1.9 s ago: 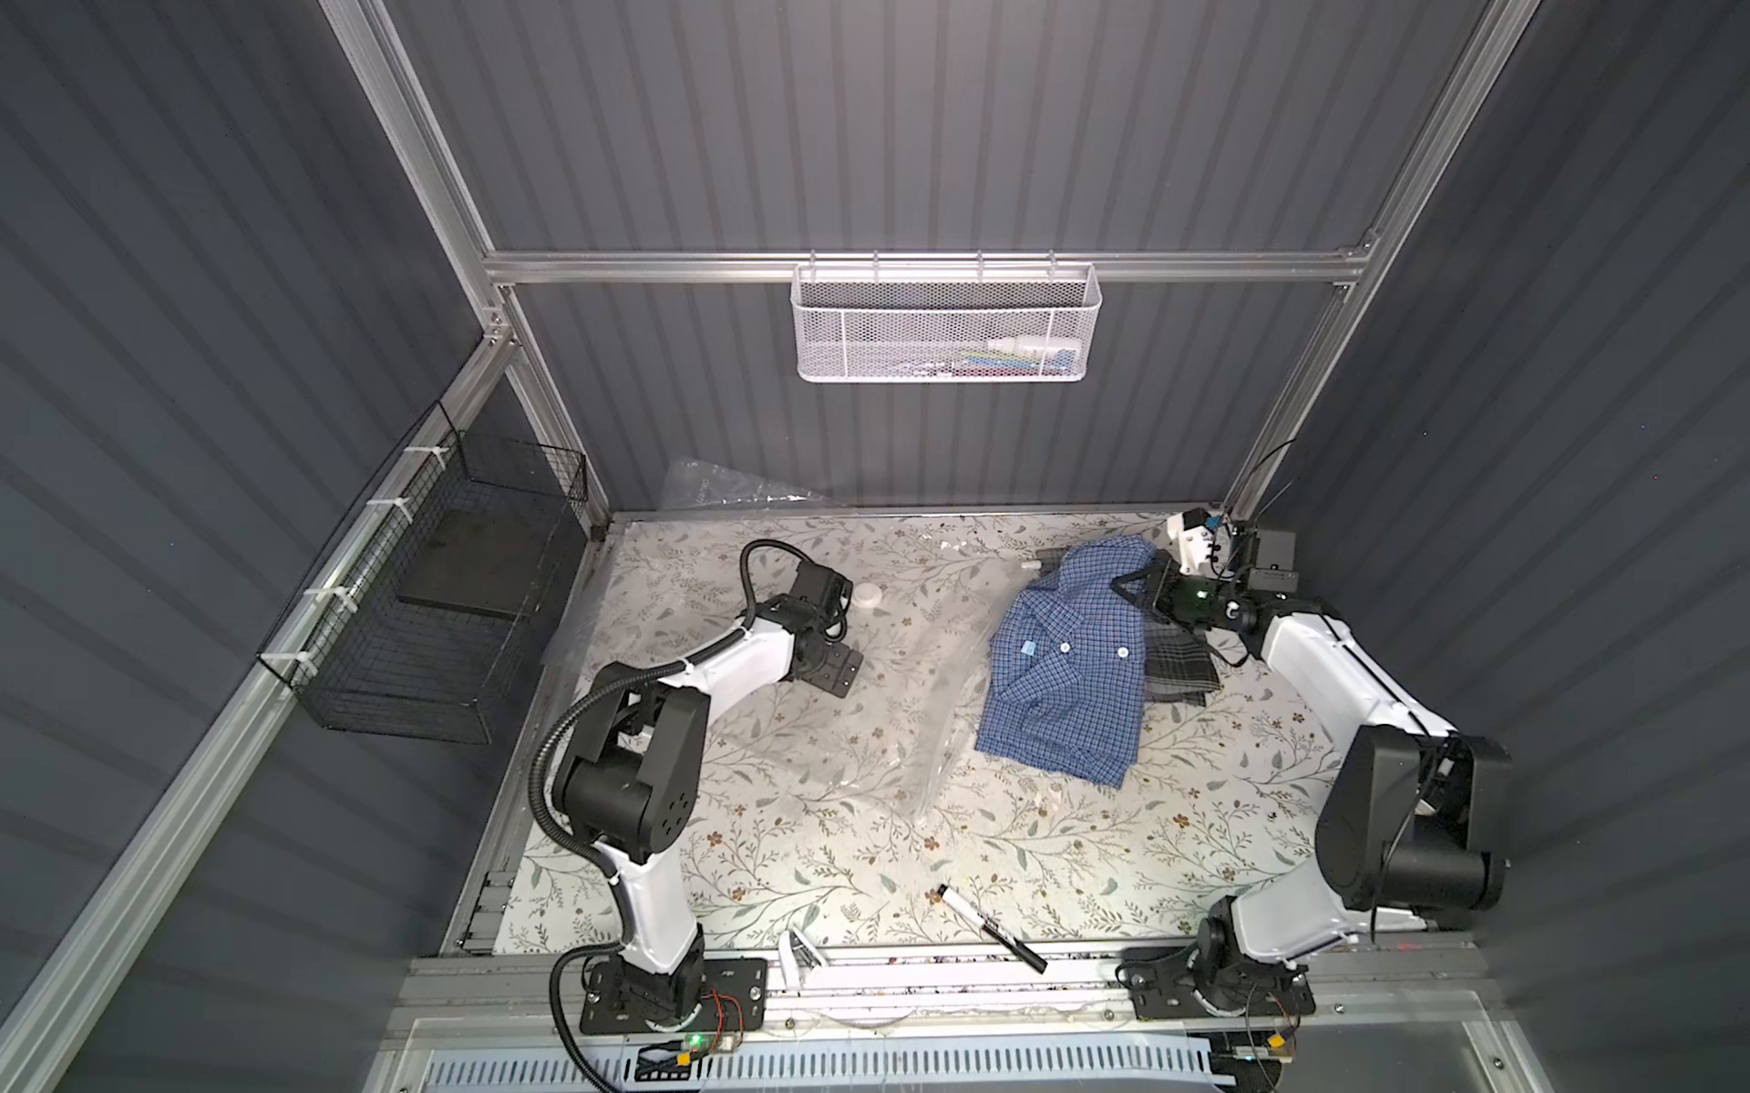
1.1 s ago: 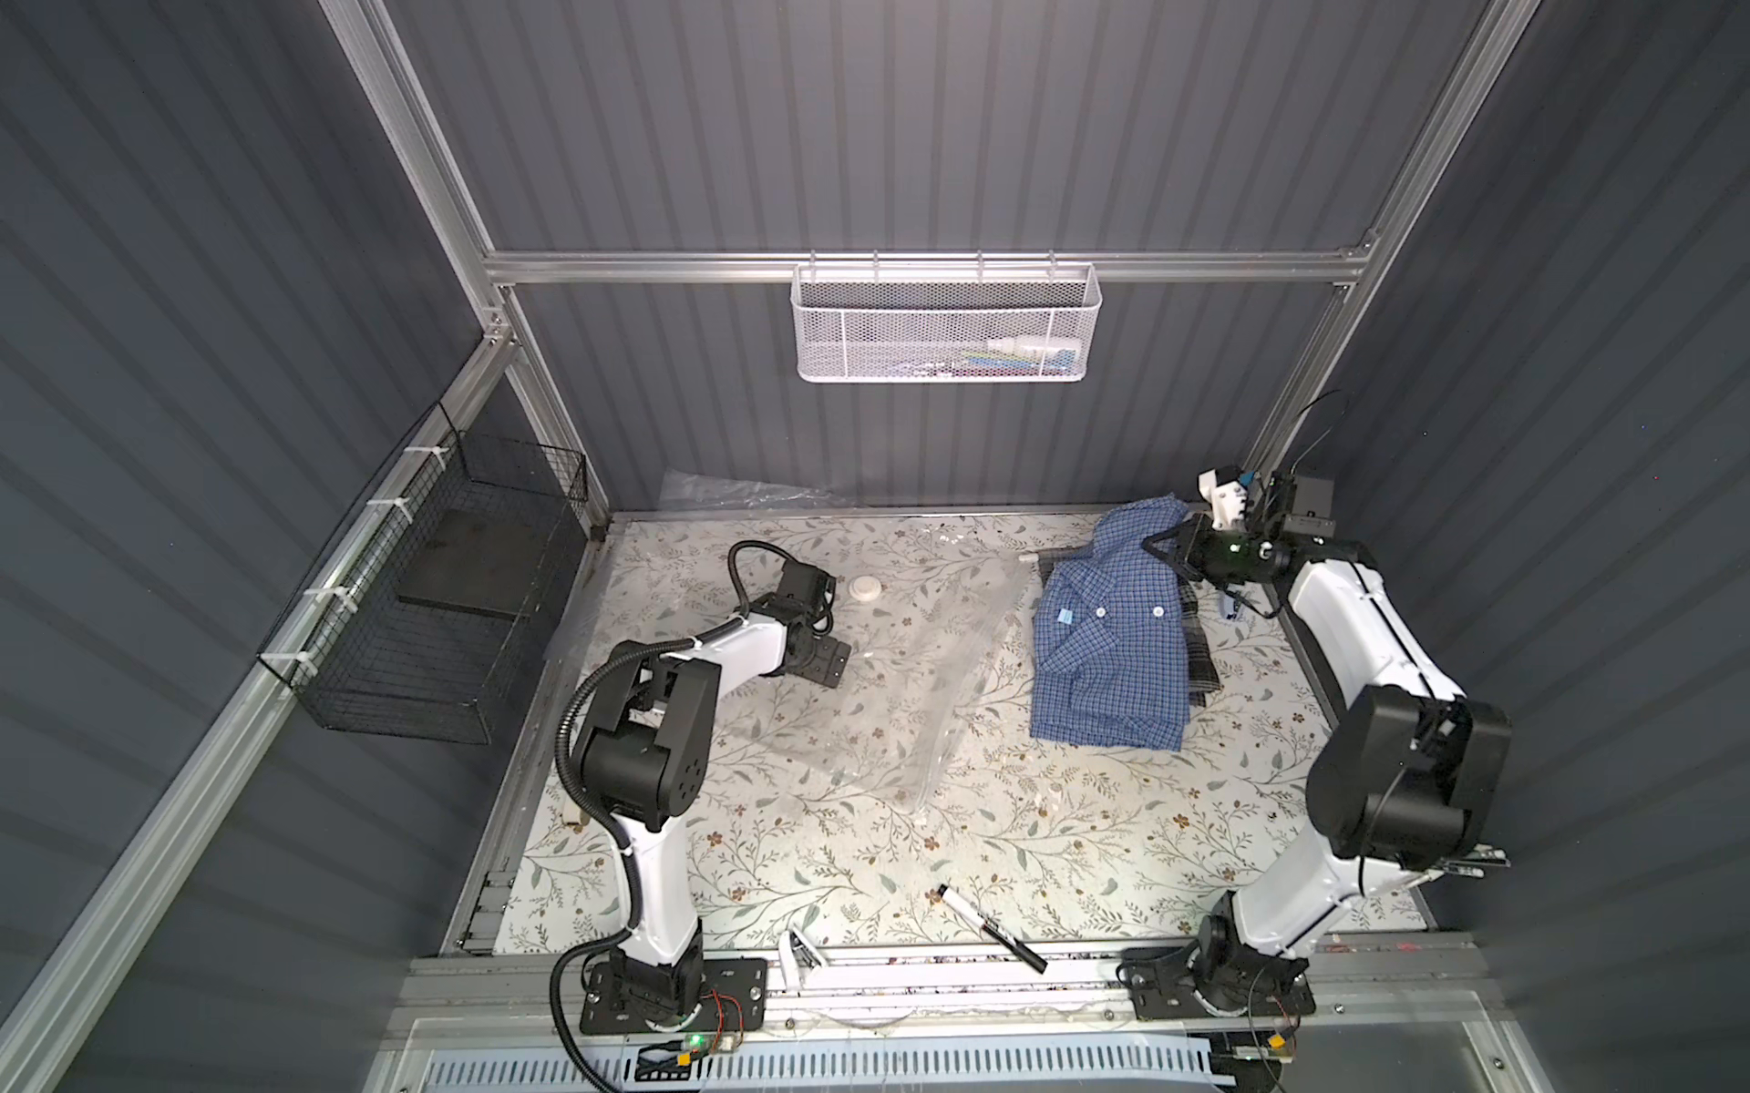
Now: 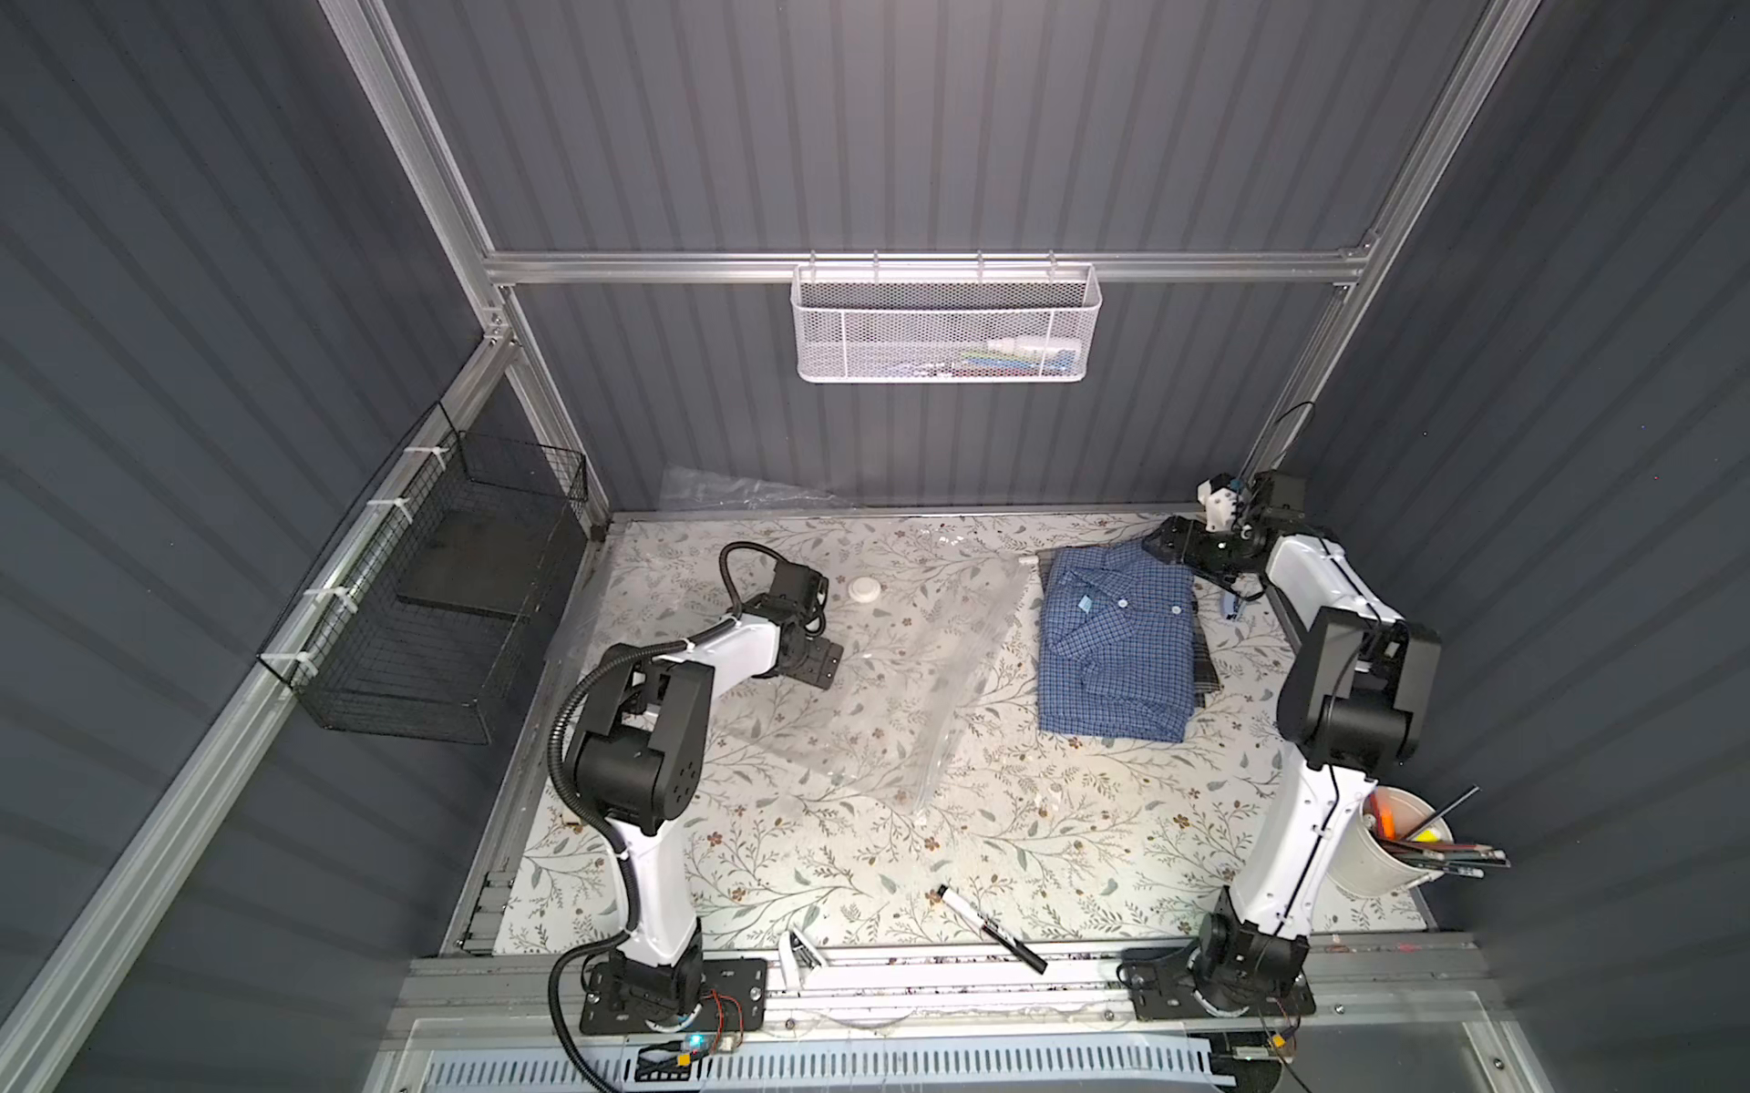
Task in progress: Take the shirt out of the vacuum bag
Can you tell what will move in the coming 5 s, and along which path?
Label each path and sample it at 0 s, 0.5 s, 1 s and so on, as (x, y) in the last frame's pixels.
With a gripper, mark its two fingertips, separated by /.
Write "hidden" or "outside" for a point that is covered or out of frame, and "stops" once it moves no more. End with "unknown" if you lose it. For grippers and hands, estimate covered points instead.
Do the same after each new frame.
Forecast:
robot's left gripper: (770, 648)/(823, 667) (770, 645)/(823, 665) (770, 638)/(824, 656) (767, 642)/(821, 660) (765, 643)/(819, 661) (763, 645)/(817, 664) (763, 647)/(816, 665) (827, 552)/(883, 573) (893, 552)/(944, 575) (888, 567)/(939, 589) (877, 580)/(927, 600)
robot's right gripper: (1143, 544)/(1180, 559) (1159, 545)/(1192, 571) (1161, 510)/(1186, 543) (1152, 529)/(1163, 549) (1148, 507)/(1149, 512) (1137, 491)/(1144, 509) (1156, 511)/(1196, 538) (1145, 569)/(1189, 588) (1156, 654)/(1193, 682) (1164, 657)/(1203, 686) (1163, 651)/(1192, 669)

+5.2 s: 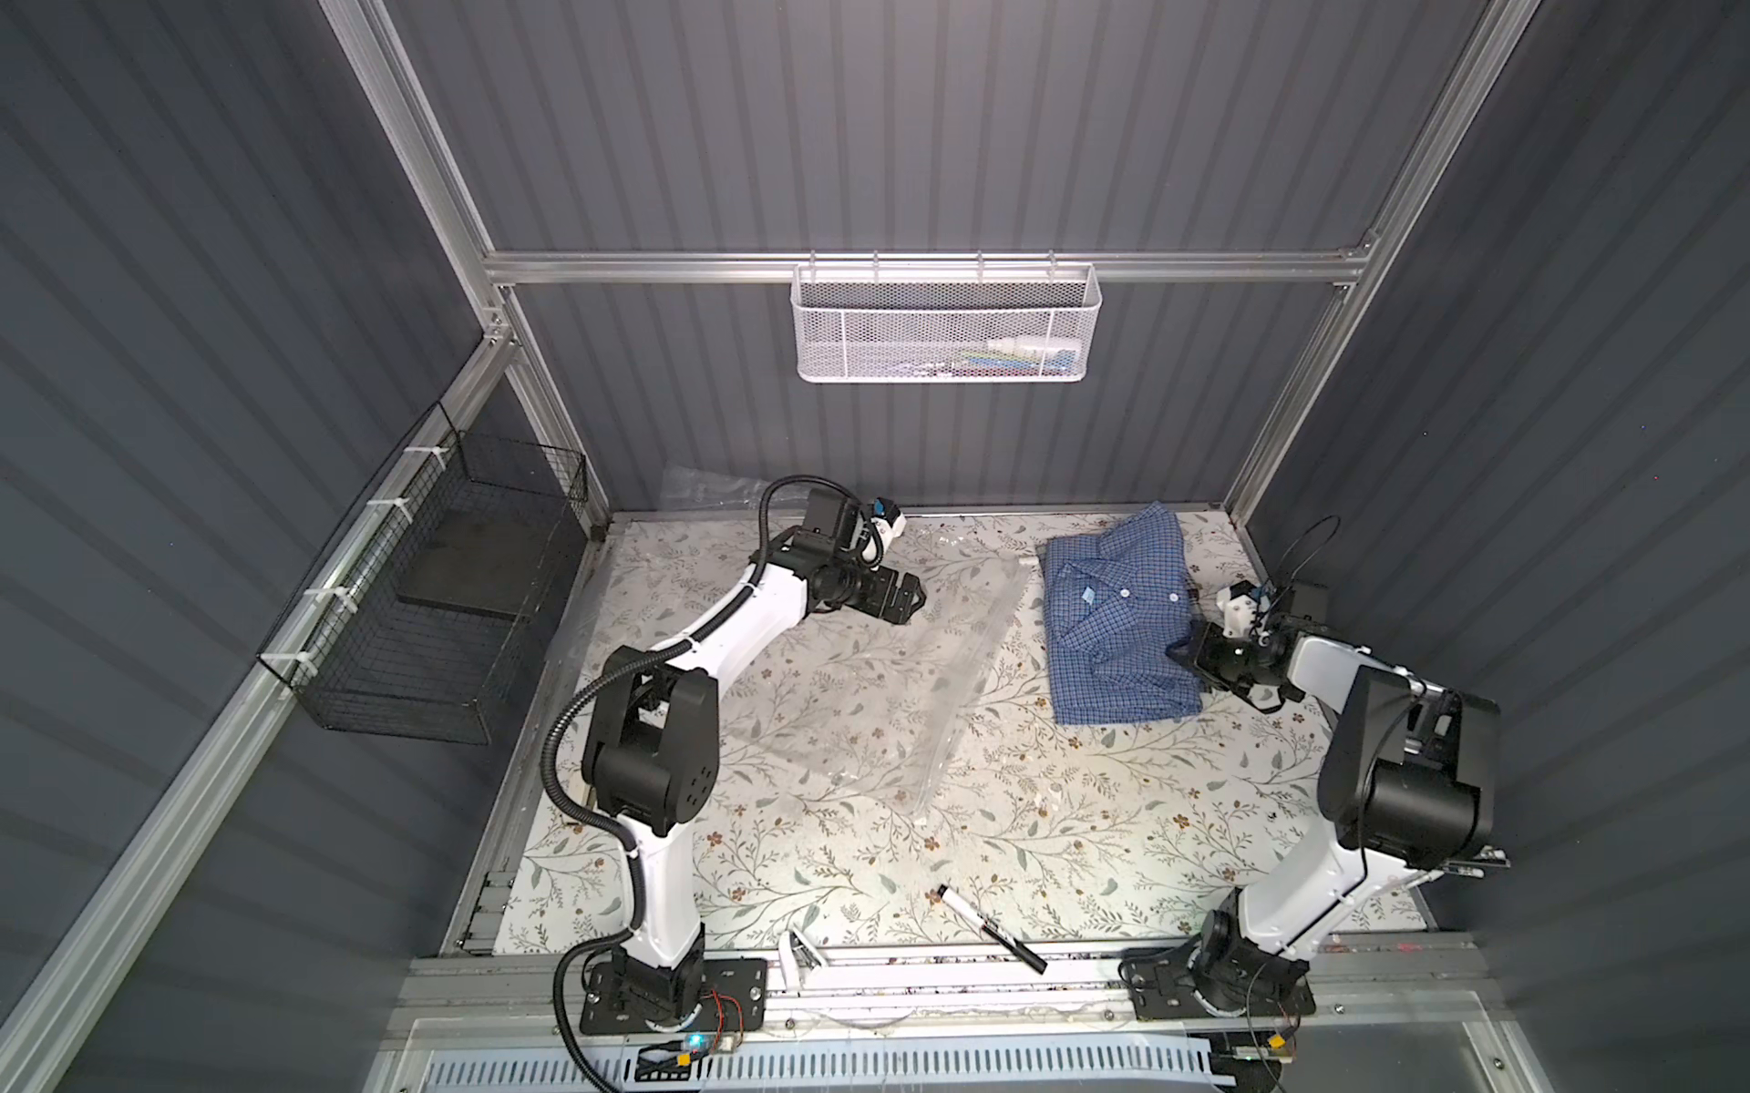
blue checked shirt: (1121, 623) (1127, 615) (1132, 615) (1132, 615) (1132, 615) (1132, 615) (1130, 592) (1141, 586) (1143, 585) (1141, 587) (1120, 593)
robot's left gripper: (873, 581)/(923, 600) (869, 581)/(918, 600) (864, 582)/(914, 600) (861, 585)/(911, 603) (866, 587)/(915, 606) (865, 594)/(913, 613) (860, 595)/(908, 613) (860, 599)/(907, 616) (860, 598)/(907, 615) (837, 583)/(890, 601) (815, 584)/(870, 597)
robot's right gripper: (1167, 650)/(1179, 658) (1192, 609)/(1193, 610) (1196, 632)/(1203, 636) (1192, 591)/(1225, 609) (1160, 522)/(1196, 535) (1135, 519)/(1158, 526) (1128, 494)/(1129, 495) (1140, 495)/(1182, 506) (1141, 479)/(1197, 484) (1096, 557)/(1143, 571) (1059, 585)/(1107, 593)

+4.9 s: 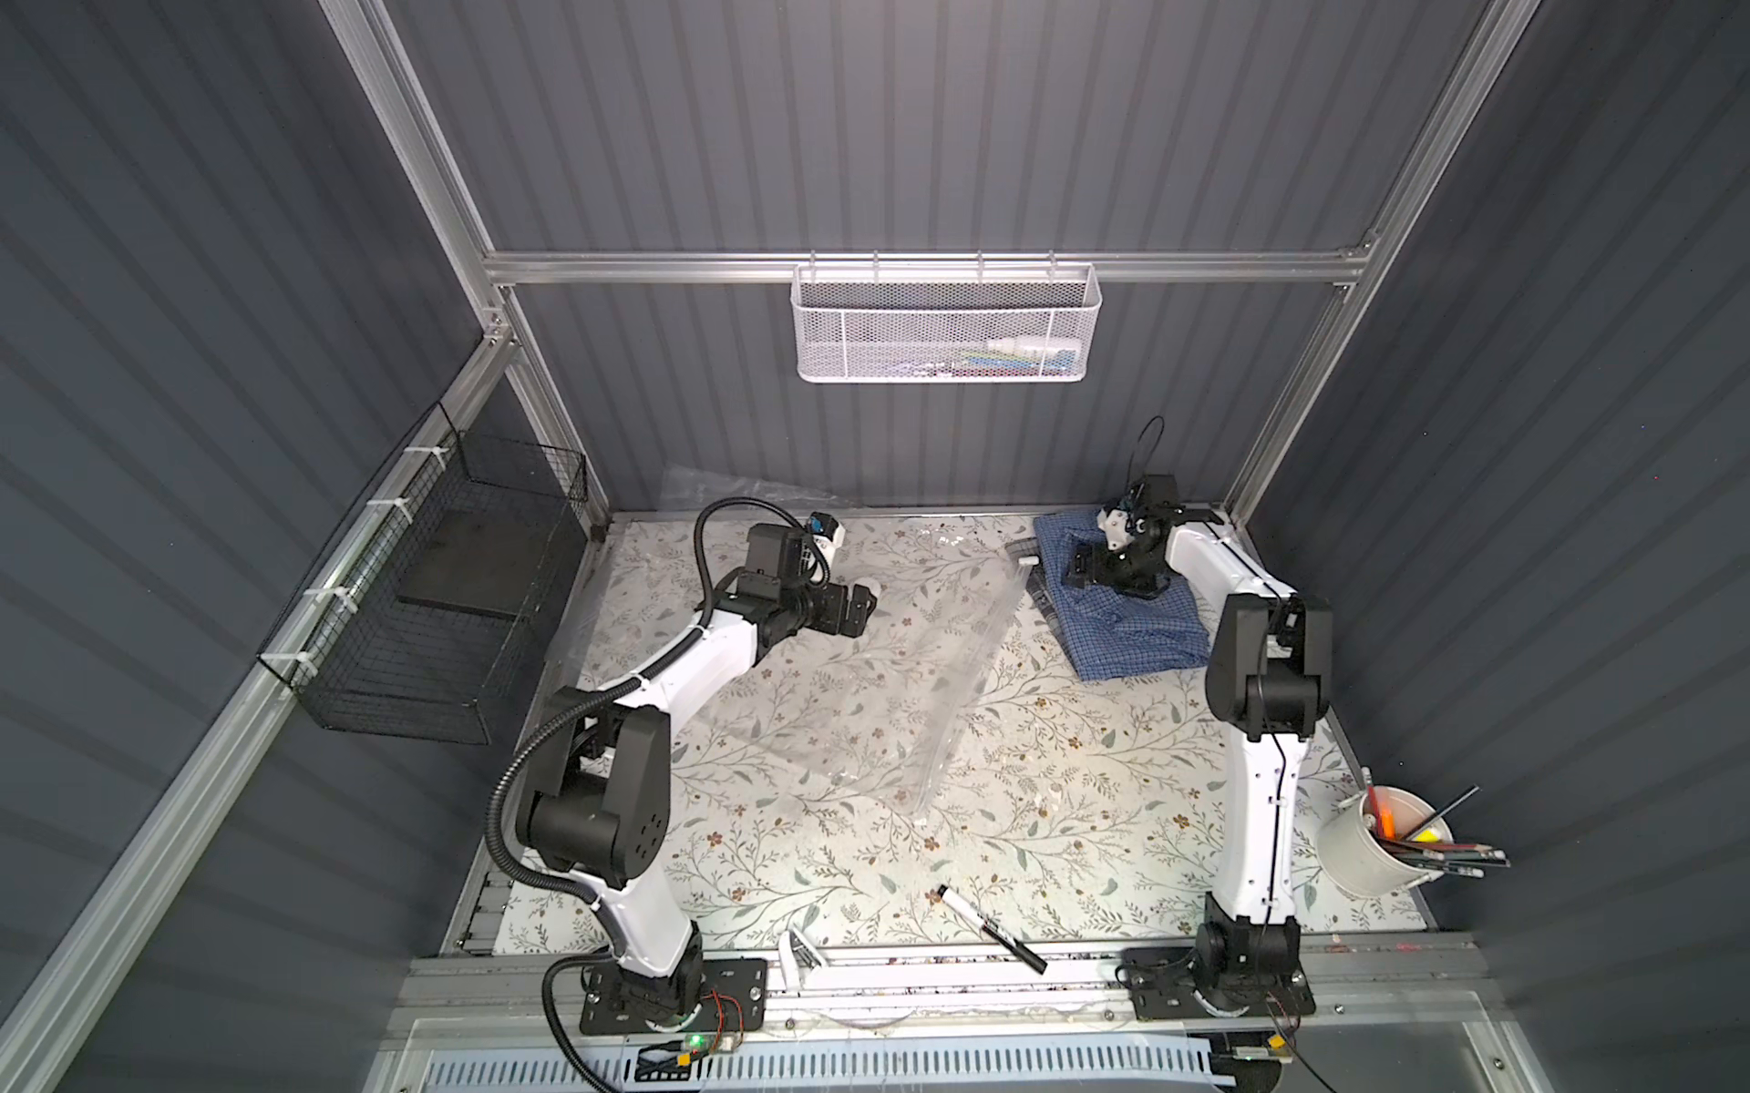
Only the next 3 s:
robot's left gripper: (818, 586)/(872, 600) (804, 558)/(860, 568) (688, 577)/(753, 567) (640, 685)/(706, 665) (656, 687)/(719, 672) (674, 671)/(737, 664) (675, 671)/(738, 664)
robot's right gripper: (1062, 580)/(1109, 588) (1077, 602)/(1127, 623) (1142, 544)/(1207, 556) (1166, 635)/(1233, 654) (1171, 654)/(1237, 673) (1153, 645)/(1217, 656) (1149, 644)/(1212, 653)

